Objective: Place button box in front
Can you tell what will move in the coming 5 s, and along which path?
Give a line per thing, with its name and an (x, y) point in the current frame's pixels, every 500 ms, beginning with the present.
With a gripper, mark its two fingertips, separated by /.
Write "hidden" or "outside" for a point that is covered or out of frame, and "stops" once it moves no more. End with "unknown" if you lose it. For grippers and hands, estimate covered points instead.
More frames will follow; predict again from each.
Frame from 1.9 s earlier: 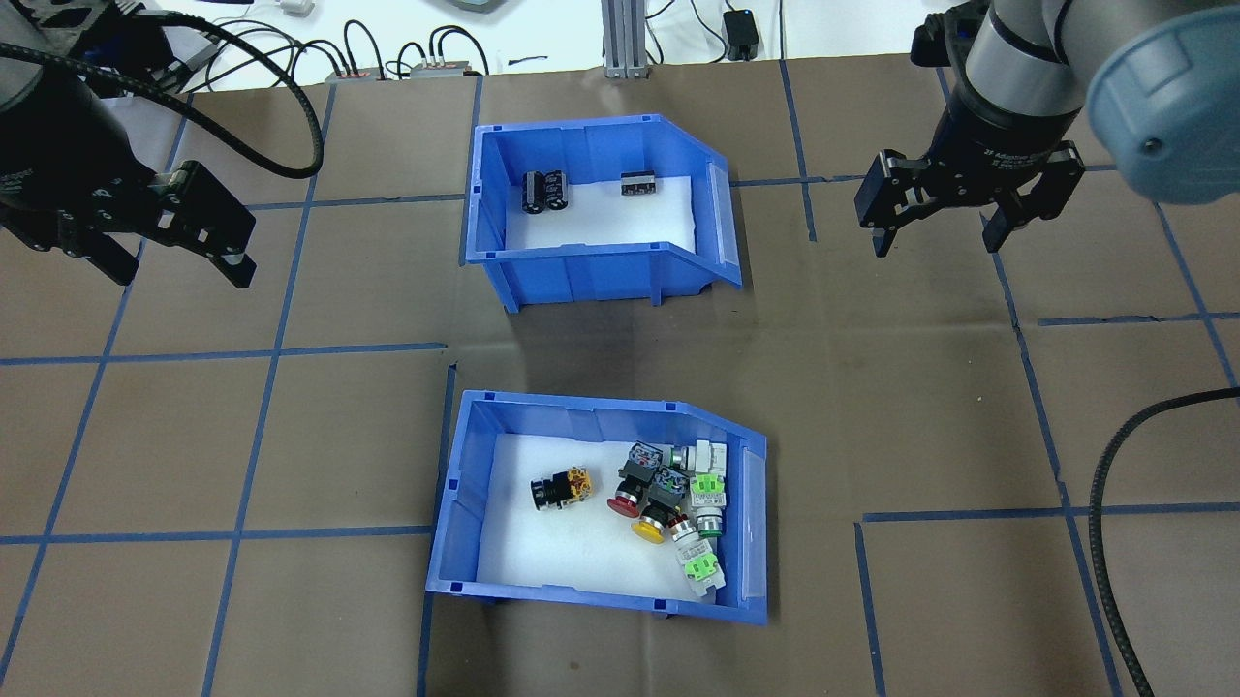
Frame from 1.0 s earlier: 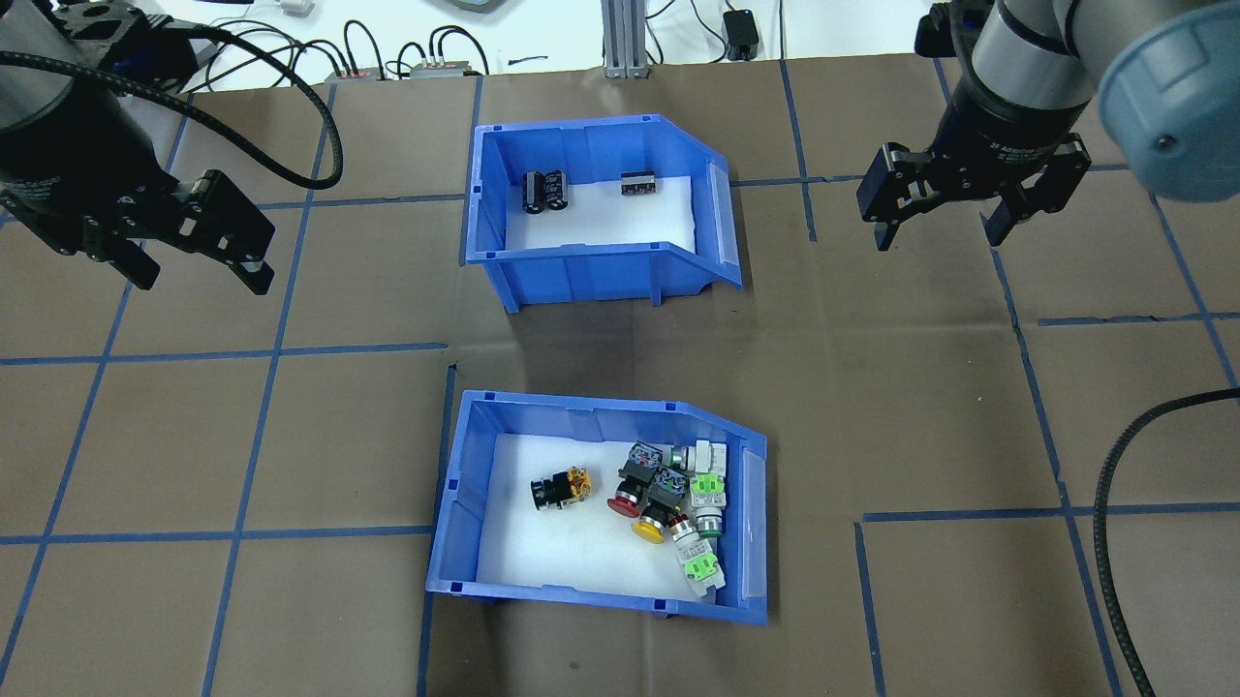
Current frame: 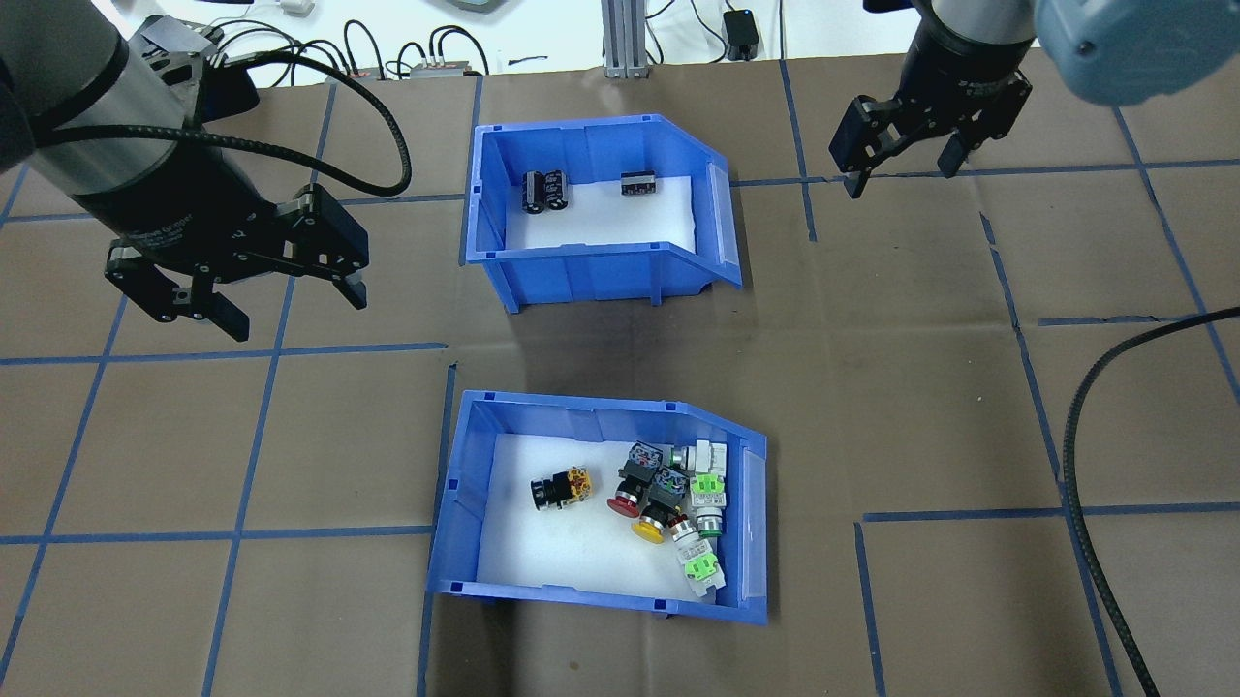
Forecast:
blue bin with push buttons: (597, 507) (597, 507) (597, 507) (597, 507) (597, 507) (597, 507) (597, 507) (597, 507) (597, 507) (596, 504) (514, 451)
blue bin with black capacitors: (603, 211) (603, 211) (603, 211) (603, 211) (603, 211) (603, 211) (603, 211) (605, 206) (627, 183) (725, 122) (890, 84)
robot's left gripper: (254, 331)/(355, 304) (329, 459)/(415, 397) (356, 608)/(422, 514) (397, 678)/(442, 570) (449, 660)/(483, 557) (503, 661)/(527, 561) (524, 655)/(546, 561) (545, 634)/(561, 559) (575, 601)/(575, 600) (580, 598)/(580, 598) (498, 569)/(498, 569)
robot's right gripper: (854, 191)/(942, 171) (819, 141)/(880, 94) (715, 135)/(756, 78) (604, 196)/(623, 135) (544, 271)/(549, 209) (554, 294)/(557, 232) (571, 296)/(573, 261) (572, 271)/(572, 269) (594, 236)/(594, 235) (700, 173)/(700, 172) (874, 120)/(874, 119)

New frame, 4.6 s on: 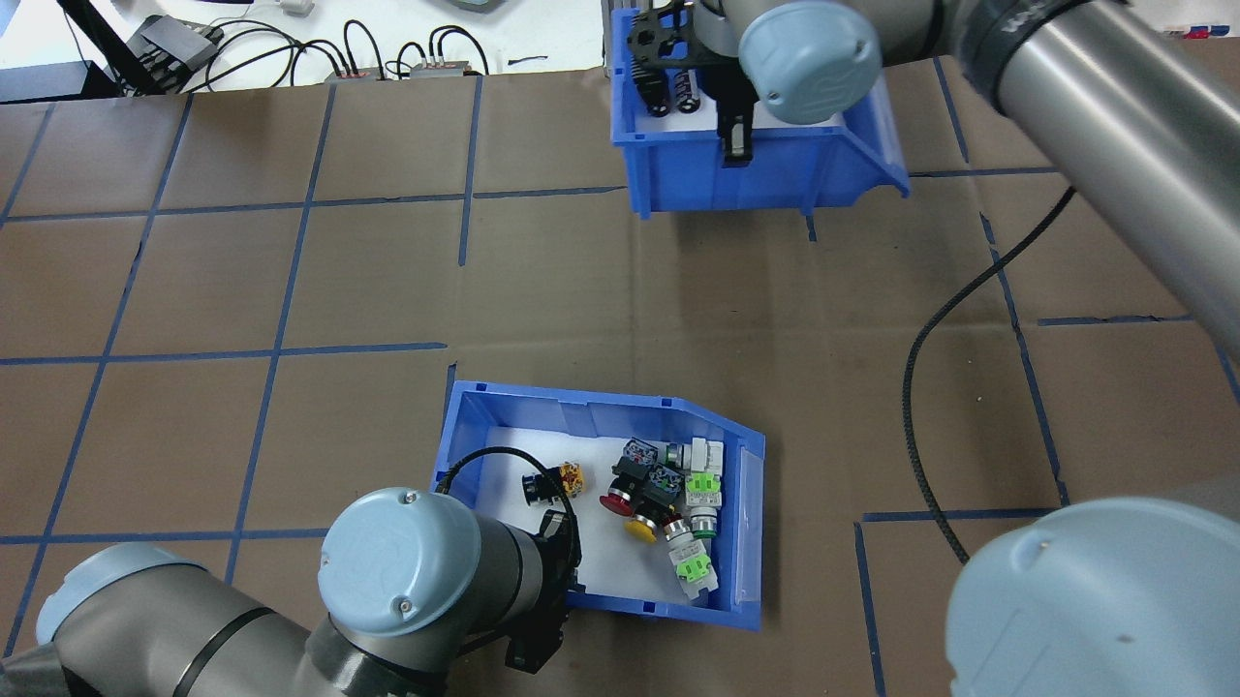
blue bin with push buttons: (595, 503) (491, 436) (473, 285) (481, 138) (607, 128) (646, 157) (632, 179) stops
blue bin with black capacitors: (756, 107) (929, 78) (1006, 135) (1064, 207) (1081, 235) (1081, 243) (1076, 248) (1049, 280) (963, 315) (884, 361) (814, 396)
robot's left gripper: (571, 598)/(571, 598) (467, 544)/(467, 544) (415, 367)/(415, 367) (469, 200)/(469, 200) (597, 179)/(597, 179) (631, 220)/(635, 157) (613, 202)/(619, 137) (519, 192)/(560, 125) (348, 215)/(445, 172) (252, 221)/(374, 217) (297, 268)/(403, 275)
robot's right gripper: (737, 158)/(736, 157) (911, 118)/(911, 117) (1031, 178)/(1030, 177) (1100, 269)/(1099, 268) (1115, 301)/(1115, 300) (1106, 309)/(1105, 307) (1101, 314)/(1100, 312) (1072, 353)/(1071, 351) (969, 391)/(969, 389) (874, 438)/(873, 436) (798, 484)/(798, 481)

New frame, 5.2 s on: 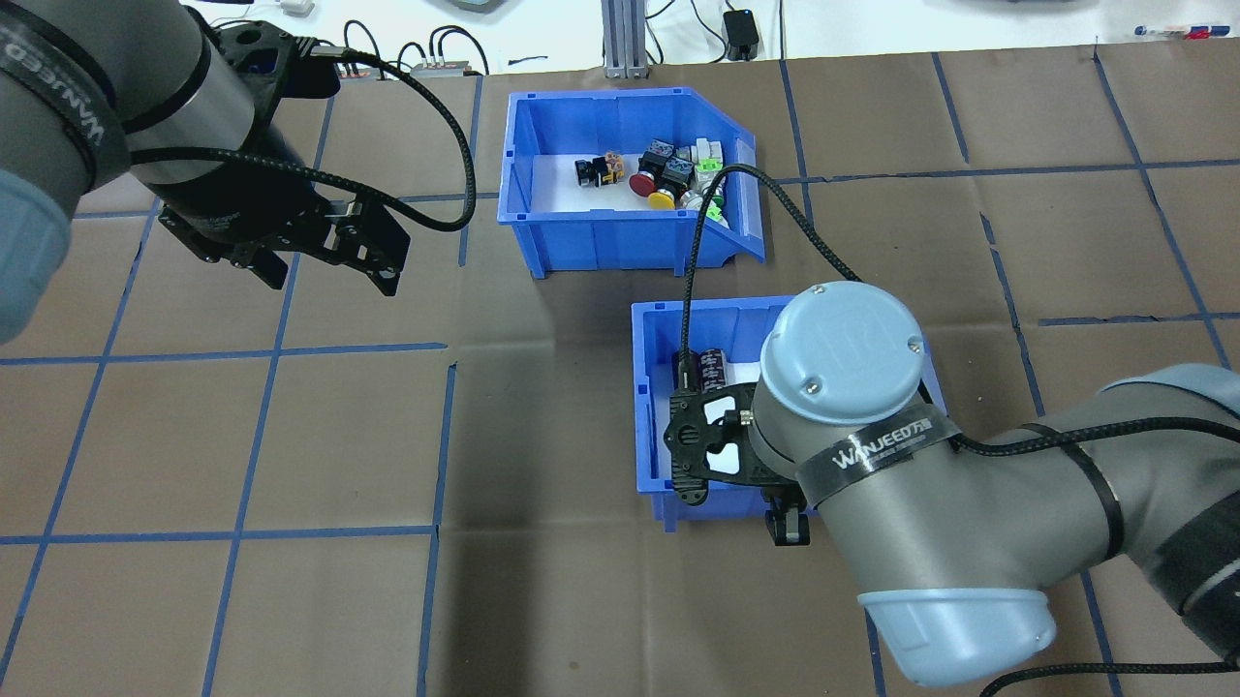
blue bin with black capacitors: (789, 409) (729, 419) (715, 429) (711, 438) stops
robot's left gripper: (286, 279)/(390, 286) (263, 311)/(369, 317) (256, 322)/(364, 329) stops
robot's right gripper: (772, 493)/(772, 491) (702, 503)/(702, 501) (683, 514)/(683, 507) (688, 566)/(685, 477) (677, 529)/(676, 439) (715, 424)/(727, 335) (788, 329)/(819, 248) (892, 229)/(970, 179) (885, 177)/(983, 169) (865, 156)/(966, 152) (869, 156)/(970, 151)

